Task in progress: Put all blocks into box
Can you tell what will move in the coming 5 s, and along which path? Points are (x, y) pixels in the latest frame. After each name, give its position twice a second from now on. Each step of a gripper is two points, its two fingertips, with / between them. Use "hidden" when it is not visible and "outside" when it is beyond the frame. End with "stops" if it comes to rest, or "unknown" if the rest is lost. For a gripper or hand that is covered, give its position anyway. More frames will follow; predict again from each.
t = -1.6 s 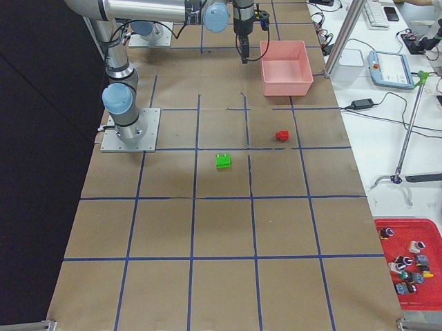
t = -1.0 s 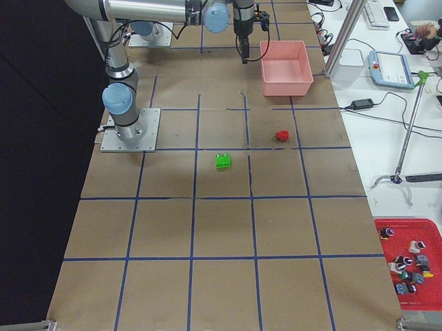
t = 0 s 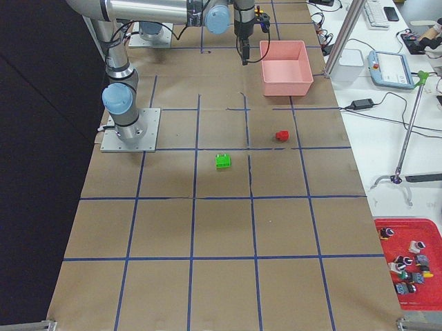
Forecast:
blue block: hidden hidden hidden hidden hidden (222, 13) (223, 9) (224, 6) (225, 3) hidden hidden
robot's left gripper: outside outside outside outside/(229, 1) (227, 5)/(227, 11) (227, 11)/(226, 17) (226, 13)/(225, 18) (225, 15)/(224, 19) (229, 4)/(229, 8) outside outside
robot's right gripper: (243, 52)/(245, 65) (245, 56)/(248, 69) (248, 73)/(253, 87) (246, 97)/(252, 112) (239, 129)/(242, 144) (227, 146)/(228, 162) (223, 151)/(223, 168) (220, 149)/(223, 166) (222, 149)/(226, 165) (224, 152)/(228, 168) (222, 154)/(226, 169)

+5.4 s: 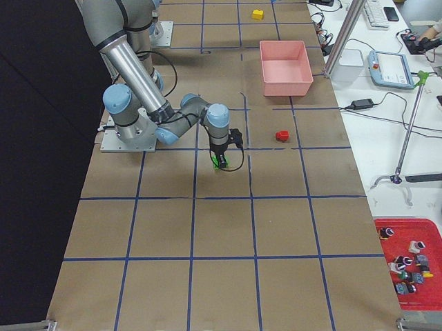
green block: (220, 162) (232, 151) (244, 132) (255, 108) (262, 83) (267, 58) (274, 56) (281, 60) (285, 67) (287, 74) (287, 77)
blue block: hidden (285, 40) (284, 47) (283, 59) (282, 61) (282, 61) (282, 61) (282, 61) (282, 61) (282, 61) hidden
robot's left gripper: outside/(283, 1) (288, 27)/(293, 32) (286, 45)/(290, 51) (286, 26)/(292, 34) outside outside outside outside (265, 6)/(261, 12) (261, 13)/(257, 18) (261, 14)/(258, 18)
robot's right gripper: (217, 157)/(221, 168) (225, 150)/(229, 160) (245, 127)/(251, 136) (254, 103)/(259, 112) (258, 83)/(261, 91) (263, 54)/(266, 62) (276, 47)/(280, 54) (281, 48)/(287, 54) (281, 47)/(290, 56) (286, 47)/(295, 56) (290, 56)/(301, 66)

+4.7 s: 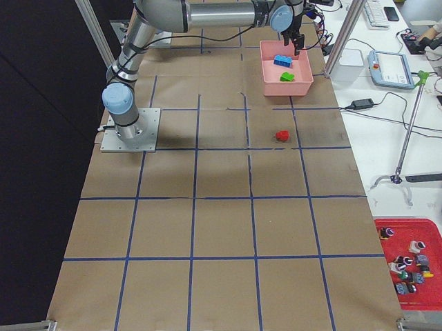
red block: (282, 136) (282, 136) (282, 136) (282, 136) (282, 136) (282, 136) (282, 136) (282, 136) (282, 136) (289, 122) (292, 94)
yellow block: hidden hidden hidden hidden (279, 1) (280, 27) (281, 56) (279, 63) (278, 70) hidden hidden
robot's left gripper: (261, 14)/(257, 19) (262, 12)/(260, 16) outside outside outside/(280, 2) (281, 35)/(285, 41) (281, 49)/(285, 56) (283, 33)/(289, 41) (273, 1)/(277, 9) outside outside
robot's right gripper: (287, 47)/(297, 56) (289, 65)/(299, 75) (285, 91)/(292, 101) (281, 109)/(288, 120) (281, 119)/(287, 130) (280, 126)/(283, 137) (282, 128)/(285, 139) (283, 130)/(286, 141) (283, 133)/(285, 139) (290, 121)/(292, 127) (301, 79)/(305, 83)

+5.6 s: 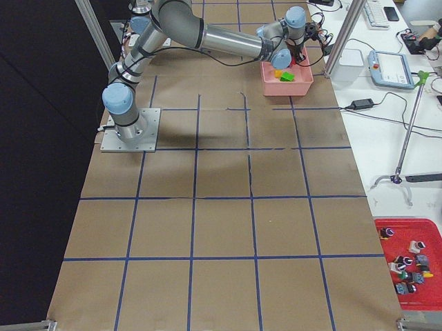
robot's right gripper: (294, 58)/(297, 63) (287, 57)/(293, 67) (285, 55)/(293, 68) (278, 48)/(286, 62) (269, 28)/(278, 40) (243, 34)/(249, 48) (234, 48)/(236, 63) (232, 45)/(233, 60) stops

